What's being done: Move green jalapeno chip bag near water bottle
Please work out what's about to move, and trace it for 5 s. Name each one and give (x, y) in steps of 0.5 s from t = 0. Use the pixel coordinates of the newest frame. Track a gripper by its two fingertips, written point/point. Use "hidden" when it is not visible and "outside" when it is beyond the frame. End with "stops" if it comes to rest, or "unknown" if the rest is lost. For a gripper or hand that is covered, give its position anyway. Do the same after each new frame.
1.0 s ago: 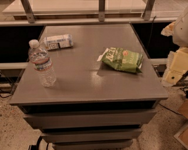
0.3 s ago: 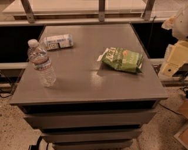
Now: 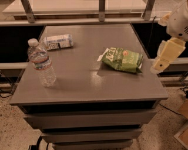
green jalapeno chip bag: (122, 60) (122, 60) (122, 60) (122, 60) (122, 60) (122, 60) (121, 57) (122, 54) (124, 50) (120, 46) (111, 45)
robot gripper with yellow fingers: (155, 71)/(159, 23) (140, 69)/(146, 22) (129, 69)/(135, 25) (124, 71)/(129, 31) (123, 73)/(127, 36) (122, 73)/(125, 45) (123, 67)/(125, 50) (124, 60)/(127, 49) (128, 56)/(130, 45) (124, 53)/(126, 40) (115, 51)/(117, 38)

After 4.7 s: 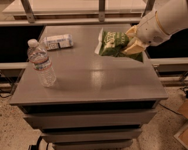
green jalapeno chip bag: (118, 45) (107, 45) (99, 47) (93, 53) (88, 61) (87, 64) (85, 66) (85, 68) (86, 69) stops
robot gripper with yellow fingers: (122, 52)/(124, 39) (112, 51)/(113, 37) (104, 53)/(104, 39) (98, 58)/(97, 44) (93, 64)/(92, 52) (91, 68)/(89, 55) (89, 69)/(87, 57) (88, 72)/(85, 58) (90, 77)/(83, 57) (93, 81)/(83, 54) (97, 82)/(86, 47)

